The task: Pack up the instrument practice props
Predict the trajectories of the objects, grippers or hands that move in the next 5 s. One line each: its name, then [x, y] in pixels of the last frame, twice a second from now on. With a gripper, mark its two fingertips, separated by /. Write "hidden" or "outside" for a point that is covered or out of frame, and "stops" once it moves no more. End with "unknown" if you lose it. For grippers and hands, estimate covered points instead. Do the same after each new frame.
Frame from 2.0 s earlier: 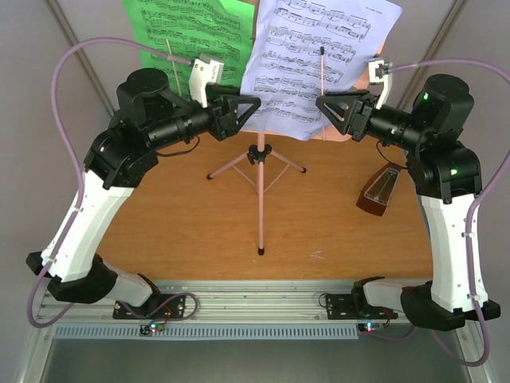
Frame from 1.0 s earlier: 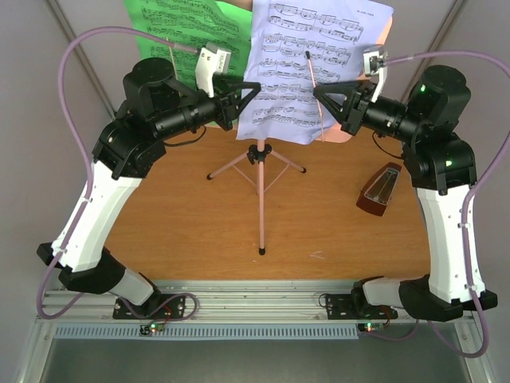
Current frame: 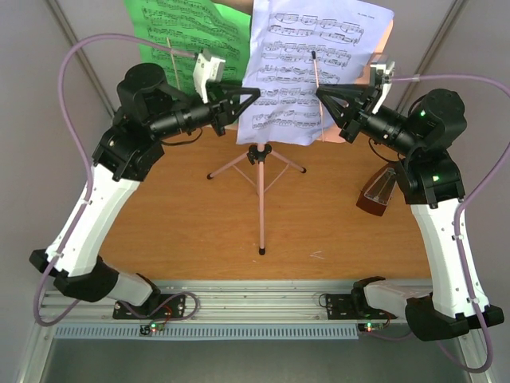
white sheet music page: [307, 70] [281, 86] [258, 102] [249, 149] [239, 195] [207, 206] [163, 203] [150, 208] [148, 213] stops
robot's left gripper: [257, 92]/[257, 92] [241, 111]/[241, 111] [215, 126]/[215, 126] [204, 185]/[204, 185] [207, 225]/[207, 225] [191, 214]/[191, 214] [157, 213]/[157, 213] [145, 222]/[147, 216] [124, 231]/[137, 205] [128, 199]/[143, 183] [149, 163]/[165, 162]
robot's right gripper: [320, 89]/[320, 89] [322, 85]/[322, 85] [324, 83]/[324, 83] [313, 96]/[330, 81] [315, 114]/[339, 91] [324, 135]/[352, 107] [333, 173]/[363, 146] [340, 206]/[370, 183] [342, 220]/[372, 199] [335, 223]/[361, 201] [322, 178]/[341, 154]

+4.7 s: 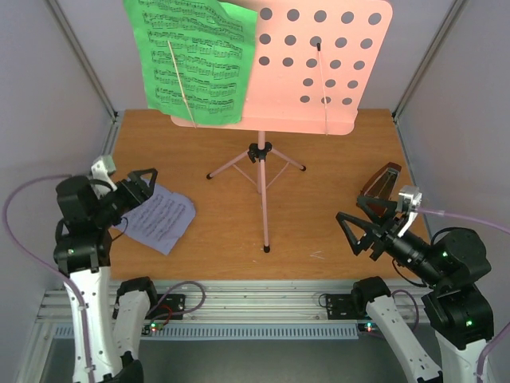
green sheet music page: [196, 58] [196, 58] [196, 58] [196, 58] [196, 58] [195, 57] [194, 55] [195, 54] [202, 57] [251, 63] [345, 112]
robot's left gripper: [140, 181]/[156, 171] [154, 156]/[169, 159] [155, 126]/[167, 128] [167, 92]/[175, 92] [186, 85]/[194, 86] [168, 87]/[182, 87] [184, 81]/[193, 79] [189, 79]/[190, 79] [189, 81]/[189, 82] [186, 79]/[189, 80] [165, 89]/[189, 96]
robot's right gripper: [336, 217]/[361, 192] [312, 158]/[328, 139] [254, 135]/[270, 112] [242, 99]/[261, 81] [242, 82]/[258, 68] [237, 76]/[252, 64] [234, 67]/[247, 56] [228, 50]/[228, 50] [238, 46]/[238, 46] [283, 58]/[283, 58] [388, 123]/[388, 123]

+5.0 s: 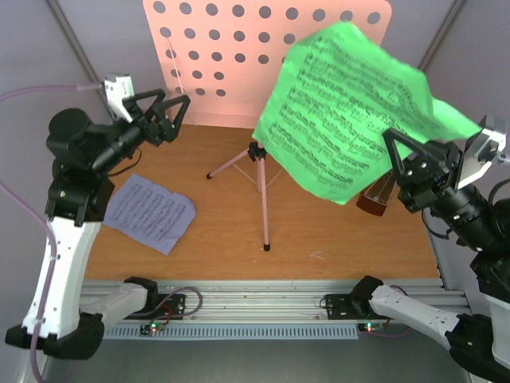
green sheet music page: [352, 116] [317, 225] [301, 243] [280, 241] [270, 235] [272, 234] [275, 233] [276, 229] [239, 210] [199, 189] [169, 174]
robot's left gripper: [163, 92]/[187, 99] [171, 180]/[187, 182] [192, 212]/[201, 217] [199, 213]/[202, 222] [210, 213]/[211, 223] [237, 224]/[237, 237] [244, 228]/[244, 232] [245, 226]/[246, 228] [226, 214]/[226, 214] [175, 194]/[175, 194] [156, 182]/[156, 182]
robot's right gripper: [387, 128]/[387, 128] [350, 214]/[350, 214] [325, 238]/[325, 238] [303, 233]/[303, 233] [297, 226]/[297, 226] [297, 225]/[297, 225] [302, 226]/[302, 226] [302, 225]/[302, 225] [305, 237]/[318, 216] [322, 242]/[339, 220] [324, 243]/[343, 222]

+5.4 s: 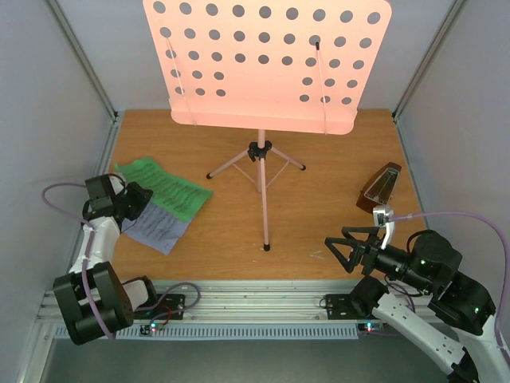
green sheet music page: [162, 189] [153, 193] stops
robot's left gripper: [151, 191]/[151, 191] [138, 199]/[139, 198] [122, 199]/[134, 180] [154, 181]/[169, 175] [225, 193]/[237, 190] [246, 164]/[253, 157] [249, 157]/[253, 152] [252, 152]/[253, 150] [246, 157]/[251, 144] [215, 156]/[234, 162] [241, 161]/[255, 180]
robot's right gripper: [325, 245]/[344, 224] [336, 247]/[357, 228] [337, 240]/[361, 226] [324, 241]/[349, 231] [321, 238]/[346, 230] [320, 236]/[344, 228] [323, 235]/[347, 228] [325, 236]/[350, 229] [327, 238]/[353, 230] [332, 239]/[357, 232] [334, 239]/[360, 231]

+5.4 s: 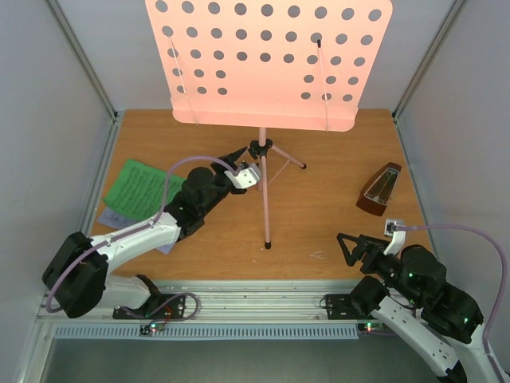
pink tripod music stand: [266, 87] [266, 87] [266, 87] [262, 90] [256, 91] [255, 90] [255, 90] [255, 89] [256, 88] [261, 86] [267, 85]
robot's left gripper: [247, 149]/[257, 164] [252, 149]/[259, 163] [253, 149]/[257, 158] [252, 152]/[254, 155] [246, 153]/[248, 156] [241, 154]/[250, 158] [235, 151]/[245, 154] [241, 154]/[249, 157] [243, 152]/[250, 154] [246, 152]/[248, 153] [252, 150]/[253, 149]

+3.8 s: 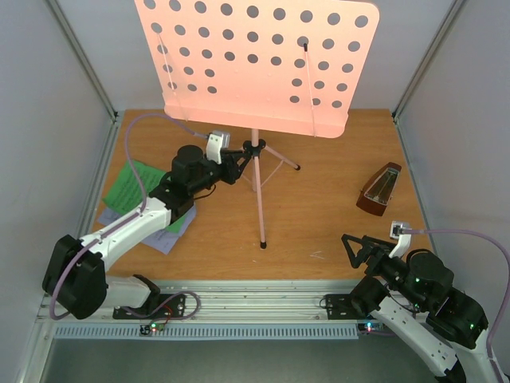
pink tripod music stand: [254, 89] [259, 87] [265, 85] [269, 84] stops
robot's left gripper: [242, 153]/[250, 155] [246, 152]/[248, 153] [248, 152]/[249, 151] [257, 150]/[257, 148] [242, 162]/[246, 150] [232, 159]/[249, 172] [239, 159]/[251, 179] [248, 145]/[258, 163] [254, 149]/[259, 163] [254, 147]/[258, 155] [256, 149]/[257, 151]

